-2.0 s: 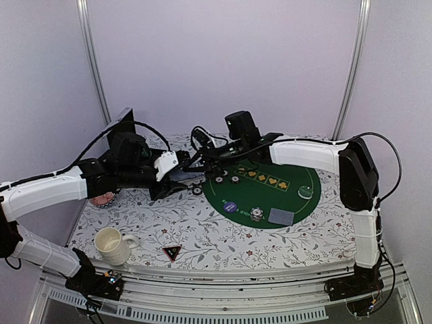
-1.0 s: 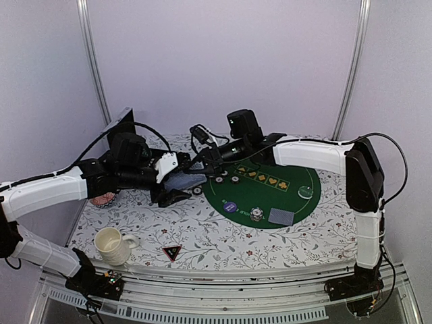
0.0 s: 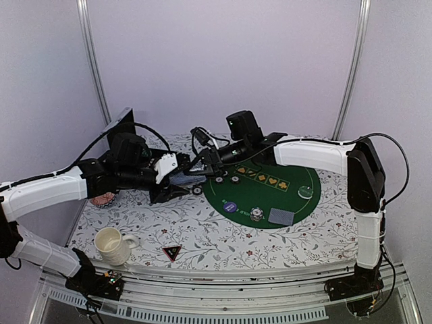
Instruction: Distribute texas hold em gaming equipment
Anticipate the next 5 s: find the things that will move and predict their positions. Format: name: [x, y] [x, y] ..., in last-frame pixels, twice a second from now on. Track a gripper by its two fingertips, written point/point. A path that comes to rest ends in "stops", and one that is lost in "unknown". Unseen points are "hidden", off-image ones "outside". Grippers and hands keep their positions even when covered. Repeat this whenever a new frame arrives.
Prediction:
blue-backed playing card: [186, 178] [186, 177] [186, 176] [186, 175] [186, 172] [186, 172] [186, 172] [187, 172] [188, 171] [198, 168] [239, 149]
robot's right gripper: [185, 174]/[189, 176] [188, 174]/[195, 176] [193, 170]/[201, 172] [188, 165]/[197, 169] [202, 150]/[211, 150] [206, 182]/[204, 162] [195, 179]/[192, 166] [189, 180]/[188, 176] [194, 177]/[194, 177] [205, 173]/[205, 173] [243, 153]/[243, 153]

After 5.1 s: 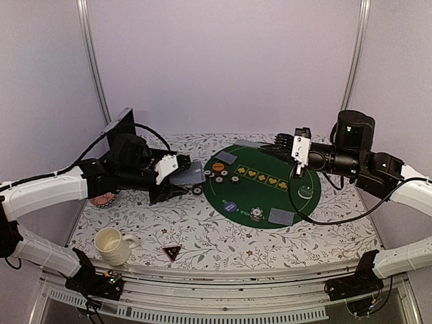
blue-backed playing card: [251, 144] [274, 179] [281, 212] [281, 216] stops
blue-backed playing card: [186, 173] [186, 173] [186, 173] [186, 173] [186, 173] [186, 173] [186, 174] [187, 175] [189, 174] [192, 170] [194, 167]
robot's right gripper: [260, 149]/[260, 149] [287, 184]/[287, 184] [288, 207]/[288, 207] [285, 215]/[285, 213] [296, 222]/[289, 194] [270, 109]/[287, 93] [194, 163]/[210, 160] [193, 172]/[209, 168] [199, 170]/[208, 167] [202, 166]/[203, 166] [203, 163]/[206, 163]

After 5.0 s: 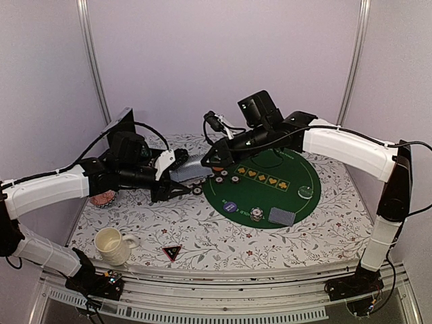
blue-backed playing card: [194, 167] [195, 165] [197, 164] [205, 152] [215, 134] [223, 120] [223, 134] [225, 153] [226, 157] stops
robot's right gripper: [203, 163]/[205, 163] [205, 162]/[206, 162] [208, 162]/[208, 162] [209, 158]/[209, 158] [211, 150]/[211, 150] [244, 110]/[244, 110] [235, 132]/[235, 132] [231, 153]/[231, 153] [231, 151]/[239, 160] [221, 109]/[236, 113] [190, 149]/[201, 145]

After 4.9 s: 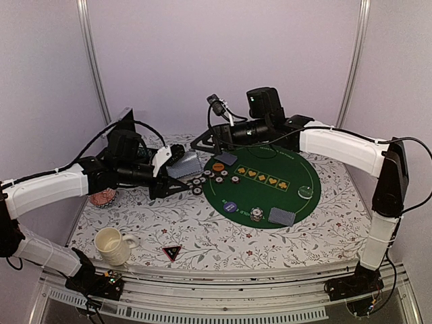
robot's right gripper: [193, 145]/[204, 141] [189, 159]/[204, 155] [193, 157]/[203, 153] [194, 158]/[197, 157] [197, 155]/[197, 155] [198, 153]/[199, 153] [196, 154]/[200, 153] [190, 161]/[198, 161] [187, 164]/[191, 164] [187, 164]/[189, 165] [187, 167]/[189, 168]

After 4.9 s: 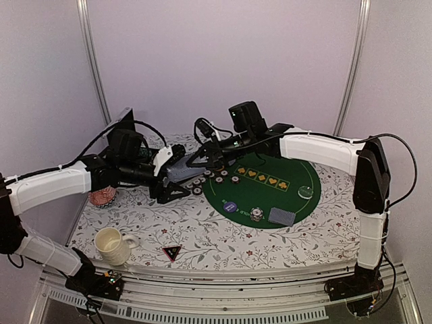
robot's left gripper: [183, 173]/[189, 192] [183, 171]/[189, 194] [184, 171]/[189, 196] [187, 176]/[189, 194] [188, 180]/[189, 194] stops
robot's right gripper: [187, 167]/[189, 168] [187, 170]/[188, 171] [187, 172]/[188, 173] [187, 173]/[188, 174] [187, 173]/[188, 174] [187, 174]/[188, 175] [185, 173]/[189, 176] [185, 172]/[190, 178] [185, 171]/[191, 176] [185, 164]/[191, 168] [187, 157]/[194, 160]

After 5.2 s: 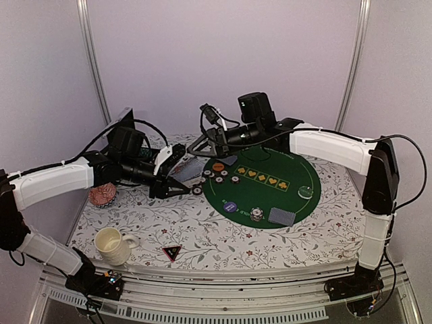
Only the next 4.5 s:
red face card with blue back: [184, 163] [184, 164] [184, 165] [189, 158] [203, 142] [217, 125] [234, 121] [254, 138] [251, 144] [248, 148]
robot's right gripper: [189, 151]/[196, 154] [203, 136]/[209, 132] [201, 147]/[199, 128] [191, 166]/[188, 151] [186, 161]/[186, 161] [203, 150]/[203, 150] [251, 110]/[251, 110] [256, 131]/[256, 131] [254, 138]/[255, 138] [251, 142]/[252, 142]

